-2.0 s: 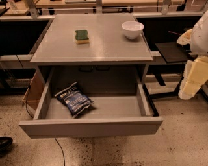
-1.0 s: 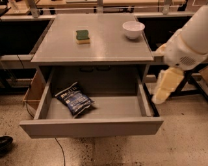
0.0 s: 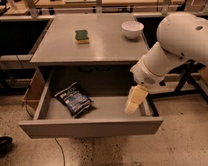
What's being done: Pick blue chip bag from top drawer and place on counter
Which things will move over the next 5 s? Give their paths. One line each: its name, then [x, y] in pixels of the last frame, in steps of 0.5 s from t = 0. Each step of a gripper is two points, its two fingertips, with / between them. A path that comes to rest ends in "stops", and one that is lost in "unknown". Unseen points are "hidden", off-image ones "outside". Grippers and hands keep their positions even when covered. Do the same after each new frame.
robot gripper: [129, 112]/[128, 105] [116, 114]/[115, 107] [104, 115]/[102, 109] [92, 115]/[90, 110] [81, 111]/[80, 106] [77, 112]/[77, 106] [74, 113]/[74, 105] [71, 113]/[71, 105] [70, 112]/[70, 104] [69, 111]/[70, 103] [71, 107]/[71, 104]

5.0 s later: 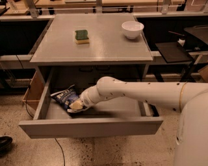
blue chip bag: [71, 100] [73, 98] [78, 91] [86, 83] [97, 78] [103, 68] [102, 57] [103, 53] [105, 42] [105, 40] [105, 37]
robot gripper: [71, 107]/[71, 104] [73, 102]/[74, 100] [78, 95]/[79, 93] [87, 86]/[87, 84] [98, 81]/[97, 78] [104, 70]/[103, 67] [103, 59]/[102, 56] [104, 55]/[103, 52] [107, 45]/[106, 42] [107, 42]/[106, 40] [106, 40]/[106, 37]

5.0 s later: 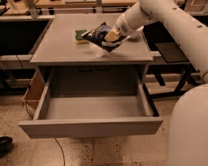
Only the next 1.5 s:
blue chip bag: [105, 37] [104, 40] [101, 42] [101, 48]
robot gripper: [106, 40]/[106, 37] [105, 43]/[104, 40] [102, 44]/[102, 42] [100, 50]/[99, 46]

